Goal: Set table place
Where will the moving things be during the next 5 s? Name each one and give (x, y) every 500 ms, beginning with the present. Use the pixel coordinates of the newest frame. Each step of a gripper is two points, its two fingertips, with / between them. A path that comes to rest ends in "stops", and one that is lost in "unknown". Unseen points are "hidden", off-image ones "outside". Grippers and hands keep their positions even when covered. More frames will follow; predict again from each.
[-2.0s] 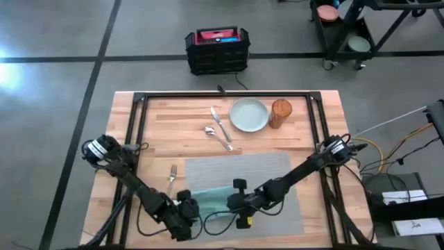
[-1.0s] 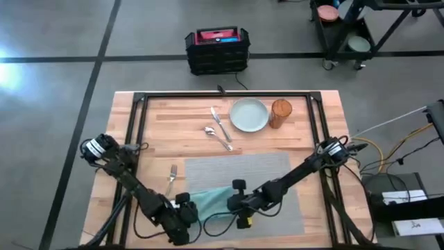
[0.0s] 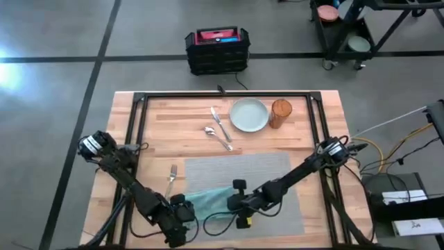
teal cloth napkin: (210, 205) (209, 206) (209, 206) (209, 206) (209, 206) (207, 201) (205, 194) (206, 191) (204, 196) (205, 199) (207, 201)
left gripper: (191, 214)/(187, 223) (201, 203)/(197, 215) (211, 185)/(208, 197) (213, 187)/(211, 197) (213, 189)/(212, 195) (210, 187)/(211, 193) (202, 183)/(207, 188) (197, 185)/(203, 188) (193, 193)/(198, 197) (193, 195)/(198, 200) (192, 197)/(198, 203)
right gripper: (228, 203)/(228, 206) (228, 199)/(228, 208) (245, 199)/(245, 212) (249, 195)/(248, 206) (249, 194)/(248, 206) (250, 192)/(248, 203) (250, 193)/(249, 203) (251, 198)/(251, 204) (253, 199)/(254, 204) (257, 198)/(258, 205) (260, 197)/(261, 205)

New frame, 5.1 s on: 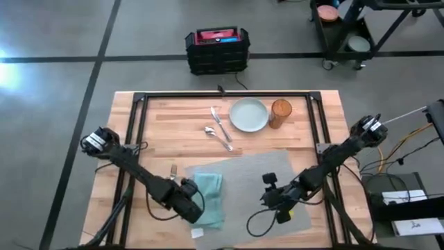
left gripper: (192, 197)/(198, 204) (193, 206)/(198, 213) (196, 212)/(198, 215) (194, 213)/(195, 218) (197, 210)/(197, 220) (198, 201)/(200, 213) (194, 197)/(197, 204) (194, 196)/(197, 200) (198, 195)/(201, 198) stops
right gripper: (261, 197)/(262, 205) (263, 200)/(264, 208) (259, 204)/(259, 210) (259, 203)/(259, 210) (251, 204)/(251, 210) (224, 202)/(225, 208) (213, 198)/(214, 203) (215, 197)/(216, 202) (216, 198)/(217, 203) (212, 203)/(213, 208) (207, 209)/(208, 214)

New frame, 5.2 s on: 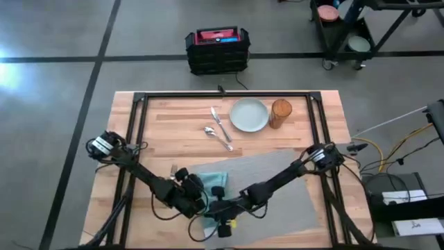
left gripper: (200, 194)/(202, 198) (200, 194)/(202, 198) (200, 194)/(202, 198) (203, 194)/(204, 199) (207, 193)/(207, 202) (214, 193)/(213, 203) (223, 190)/(220, 200) (222, 186)/(222, 194) (219, 184)/(220, 192) (216, 189)/(215, 199) (208, 200)/(206, 208)
right gripper: (204, 212)/(205, 217) (205, 220)/(206, 223) (204, 221)/(205, 225) (209, 213)/(210, 217) (217, 203)/(218, 207) (223, 198)/(224, 202) (223, 207)/(224, 211) (222, 210)/(223, 214) (223, 212)/(224, 216) (232, 207)/(233, 213) (251, 195)/(252, 201)

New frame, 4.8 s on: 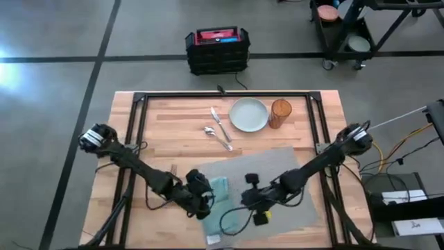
teal cloth napkin: (219, 206) (219, 206) (215, 202) (212, 198) stops
silver fork: (170, 185) (170, 185) (170, 185) (170, 185) (170, 185) (170, 185) (170, 185) (175, 185) (192, 187) (203, 188) (207, 187)
left gripper: (213, 194)/(210, 205) (202, 207)/(202, 212) (198, 203)/(198, 207) (193, 199)/(195, 203) (183, 193)/(188, 198) (169, 185)/(180, 192) (168, 187)/(174, 190) (173, 187)/(176, 189) (190, 190)/(193, 191) (201, 191)/(204, 192) (205, 191)/(208, 192)
right gripper: (241, 199)/(243, 206) (262, 190)/(262, 196) (258, 189)/(259, 195) (255, 189)/(255, 194) (254, 186)/(254, 192) (255, 183)/(254, 190) (256, 181)/(254, 189) (254, 182)/(256, 191) (251, 183)/(256, 193) stops

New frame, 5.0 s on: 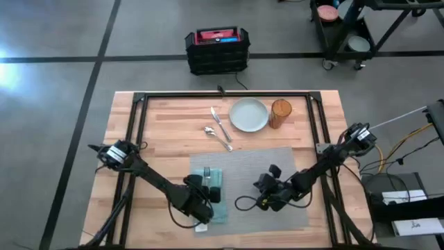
teal cloth napkin: (210, 197) (210, 197) (210, 197) (210, 197) (210, 197) (209, 196) (208, 196) (207, 196) (205, 195) (198, 193) (196, 193)
grey placemat: (247, 191) (247, 191) (247, 191) (247, 191) (247, 191) (247, 191) (246, 191) (245, 191) (243, 191) (236, 191) (234, 191)
silver fork: (207, 187) (205, 187) (205, 187) (205, 187) (205, 187) (205, 187) (204, 187) (203, 187) (201, 186) (196, 184) (194, 183)
left gripper: (205, 191)/(208, 192) (202, 190)/(210, 193) (201, 185)/(210, 192) (197, 180)/(201, 190) (200, 182)/(196, 193) (202, 182)/(197, 192) (199, 180)/(195, 188) (196, 178)/(194, 184) (193, 177)/(192, 180) (188, 174)/(187, 178) (190, 168)/(189, 178)
right gripper: (253, 183)/(258, 194) (253, 185)/(257, 195) (251, 184)/(255, 195) (248, 182)/(246, 192) (248, 177)/(245, 189) (245, 170)/(243, 181) (250, 172)/(249, 181) (255, 175)/(254, 181) (258, 176)/(258, 181) (254, 175)/(253, 179) (247, 162)/(245, 172)

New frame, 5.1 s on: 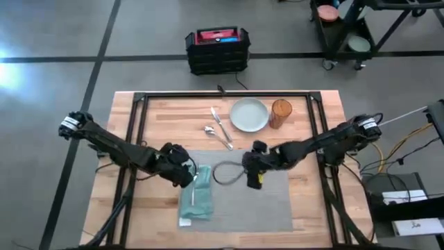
silver spoon: (218, 137) (218, 137) (218, 137) (220, 136) (224, 135) (254, 161) (270, 180) (266, 190) (263, 197) stops
left gripper: (191, 166)/(190, 178) (191, 165)/(189, 177) (190, 164)/(188, 176) (190, 163)/(188, 176) (190, 163)/(188, 176) (195, 165)/(193, 177) (206, 168)/(205, 177) (233, 172)/(233, 183) (252, 178)/(250, 191) (255, 184)/(253, 193) (253, 188)/(253, 191)
right gripper: (245, 158)/(243, 170) (234, 148)/(231, 158) (223, 137)/(219, 145) (218, 131)/(215, 137) (223, 132)/(221, 136) (255, 159)/(253, 162) (272, 180)/(270, 182) (269, 192)/(267, 194) (266, 198)/(264, 200) (267, 196)/(264, 202) (268, 192)/(264, 202)

